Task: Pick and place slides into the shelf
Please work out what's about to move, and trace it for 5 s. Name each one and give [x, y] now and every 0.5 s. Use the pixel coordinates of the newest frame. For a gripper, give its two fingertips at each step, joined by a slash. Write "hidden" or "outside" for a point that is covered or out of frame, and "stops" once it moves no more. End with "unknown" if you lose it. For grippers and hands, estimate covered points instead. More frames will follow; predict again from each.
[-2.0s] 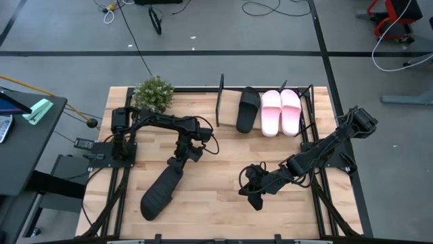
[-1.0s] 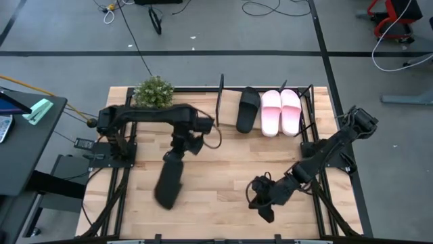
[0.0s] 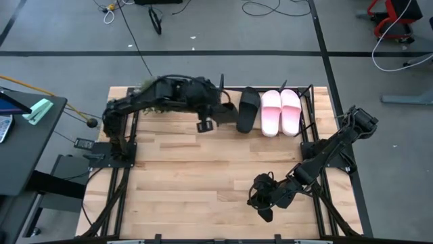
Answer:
black slide sandal: [224, 113] [237, 89] [235, 90] [234, 92] [233, 98] [232, 102] [231, 105] [231, 107] stops
robot's left gripper: [212, 104]/[213, 108] [227, 86]/[228, 90] [233, 88]/[232, 91] [233, 87]/[232, 90] [230, 98]/[228, 101] [228, 110]/[226, 113] [231, 117]/[230, 119] [233, 119]/[232, 122] [234, 125]/[234, 128] [234, 124]/[234, 130] [234, 125]/[234, 133]
robot's right gripper: [248, 205]/[248, 203] [246, 200]/[246, 198] [243, 195]/[244, 193] [244, 195]/[244, 193] [244, 195]/[244, 193] [243, 196]/[244, 194] [244, 195]/[244, 193] [243, 194]/[243, 192] [243, 194]/[243, 192] [243, 194]/[243, 192] [246, 192]/[246, 190]

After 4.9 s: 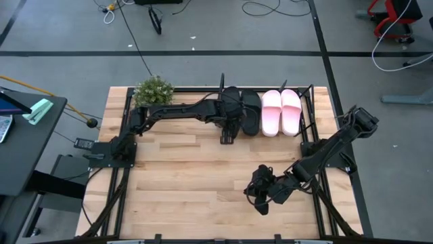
robot's left gripper: [233, 123]/[233, 131] [233, 136]/[233, 142] [225, 145]/[226, 149] [203, 136]/[203, 137] [184, 122]/[185, 122] [170, 115]/[170, 115] [162, 115]/[162, 115] [159, 119]/[159, 119] [165, 125]/[165, 125] [170, 132]/[170, 132] [171, 139]/[171, 139]
robot's right gripper: [244, 194]/[244, 192] [258, 169]/[258, 168] [269, 150]/[269, 150] [273, 142]/[273, 142] [273, 143]/[274, 143] [273, 145]/[273, 144] [273, 145]/[273, 144] [274, 148]/[274, 147] stops

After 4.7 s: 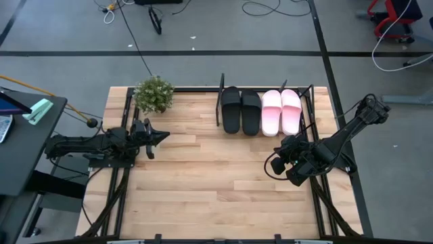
robot's left gripper: [170, 134]/[170, 134] [171, 143]/[171, 143] stops
robot's right gripper: [274, 149]/[274, 148] [274, 149]/[274, 148] [274, 150]/[275, 150] [267, 154]/[267, 154] [265, 148]/[265, 148] [264, 145]/[264, 145] [267, 143]/[267, 143] [270, 142]/[270, 142] [271, 139]/[271, 139] [271, 137]/[271, 137] [270, 143]/[270, 143]

